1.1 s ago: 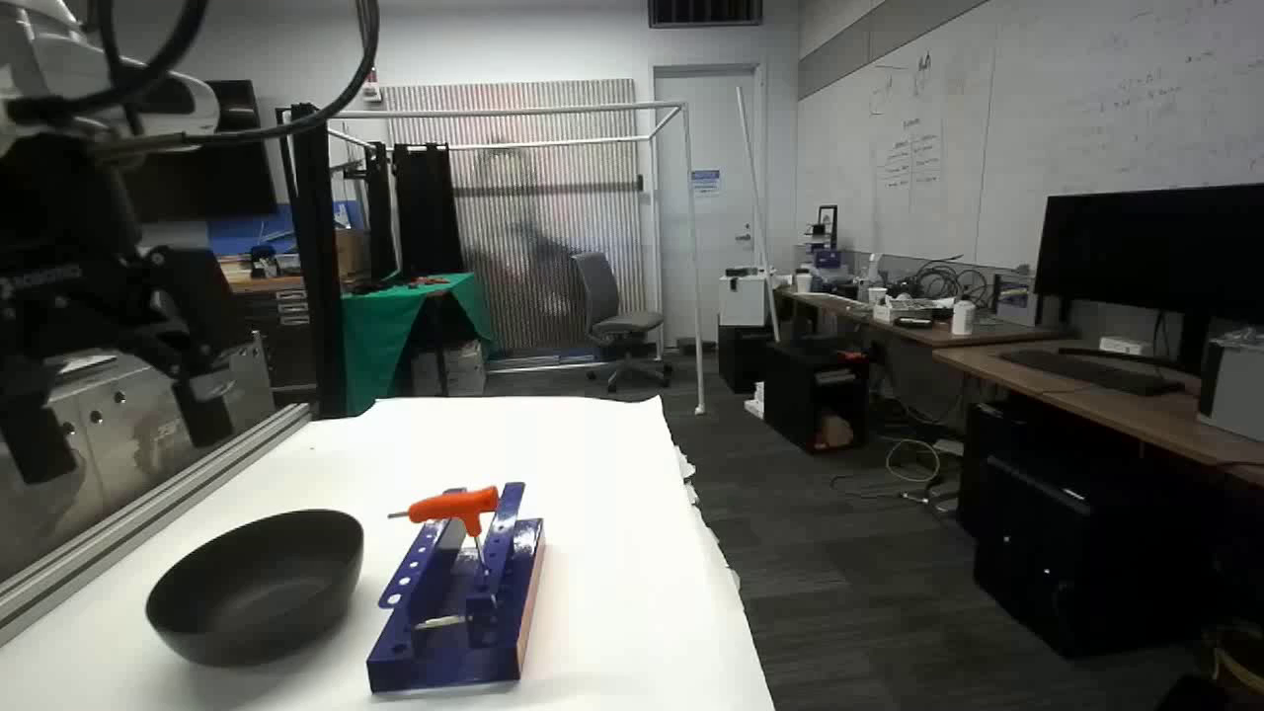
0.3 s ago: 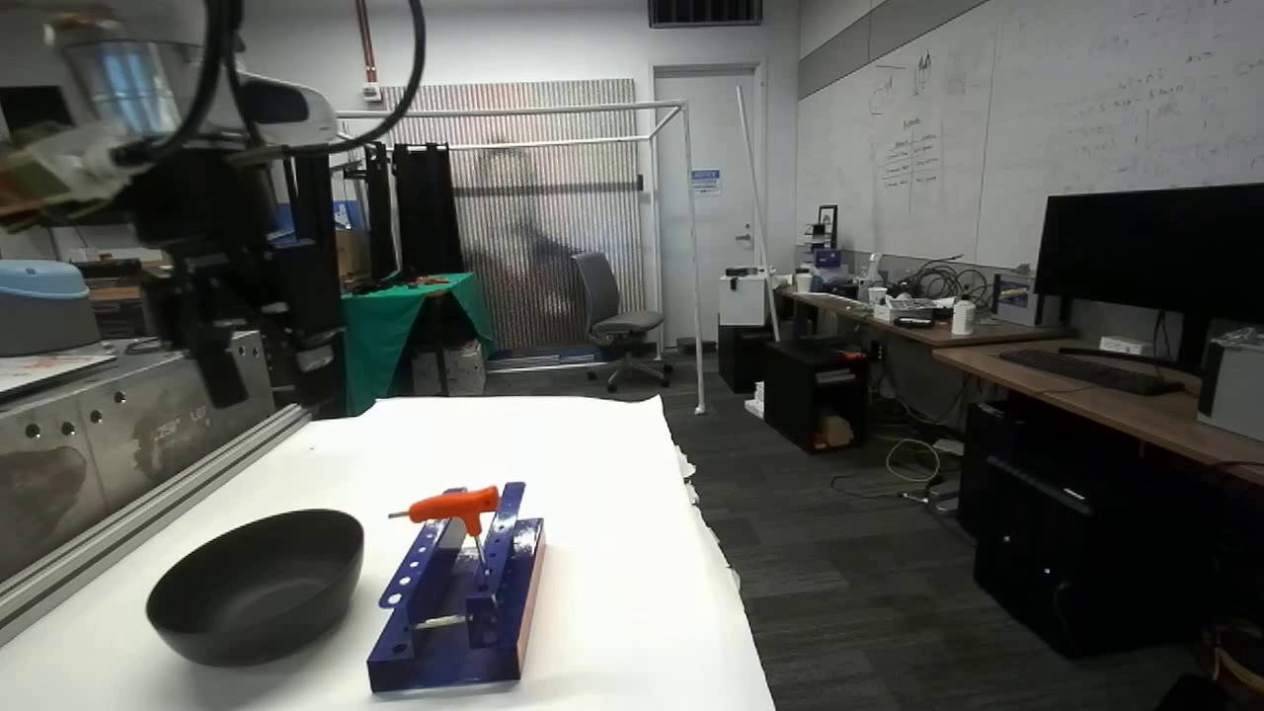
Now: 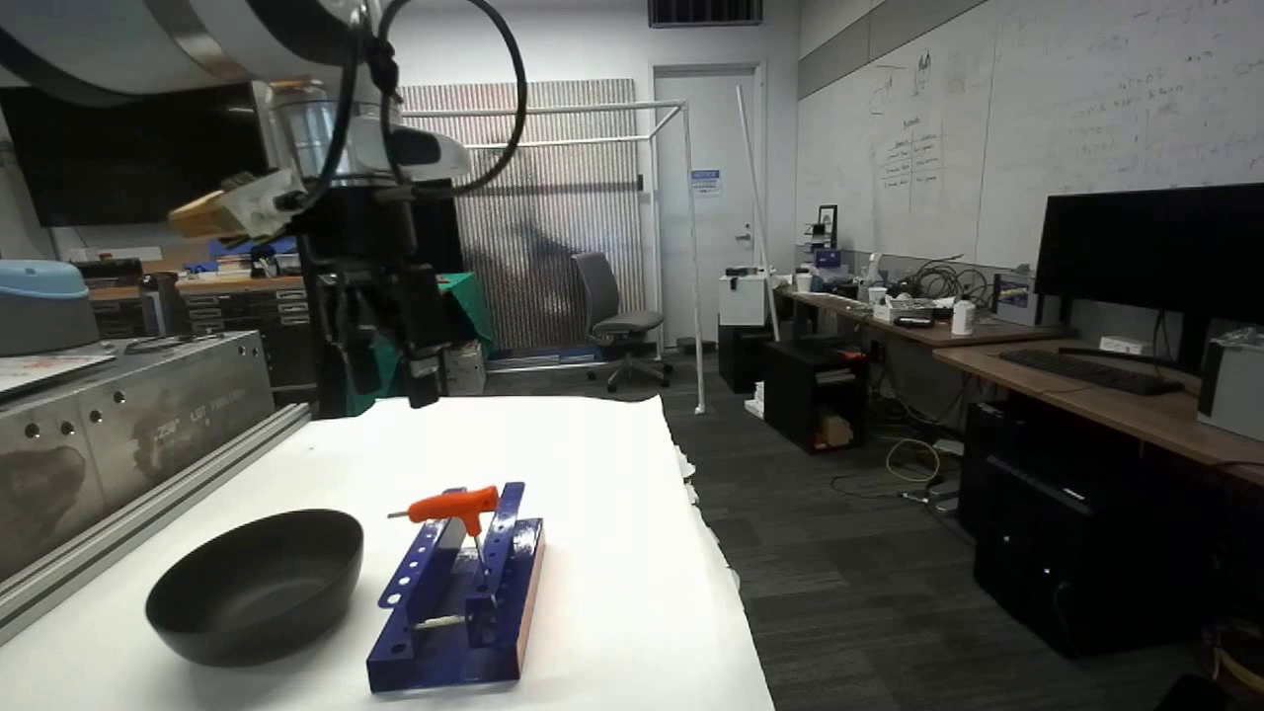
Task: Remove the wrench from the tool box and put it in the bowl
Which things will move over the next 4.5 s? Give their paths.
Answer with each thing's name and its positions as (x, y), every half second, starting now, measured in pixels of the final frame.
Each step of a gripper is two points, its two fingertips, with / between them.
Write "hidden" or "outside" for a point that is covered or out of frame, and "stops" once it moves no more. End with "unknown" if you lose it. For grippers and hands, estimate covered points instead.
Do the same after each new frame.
orange T-handle wrench: (456, 517) (456, 517) (455, 519) (449, 491) (396, 407) (300, 367) (226, 478) (236, 542) (307, 557) (302, 577)
blue metal tool holder: (460, 598) (460, 598) (460, 598) (460, 588) (465, 578) stops
black bowl: (257, 587) (257, 587) (257, 587) (257, 587) (257, 587) (257, 587) (239, 588) (222, 589) (251, 584) (251, 583)
gripper: (421, 405)/(368, 394) (470, 468)/(447, 441) (480, 527)/(470, 497) (467, 523)/(466, 514) (443, 397)/(441, 390) (328, 358)/(323, 349) (232, 524)/(223, 512) (232, 562)/(214, 542) (257, 560)/(215, 514) (271, 497)/(214, 458)

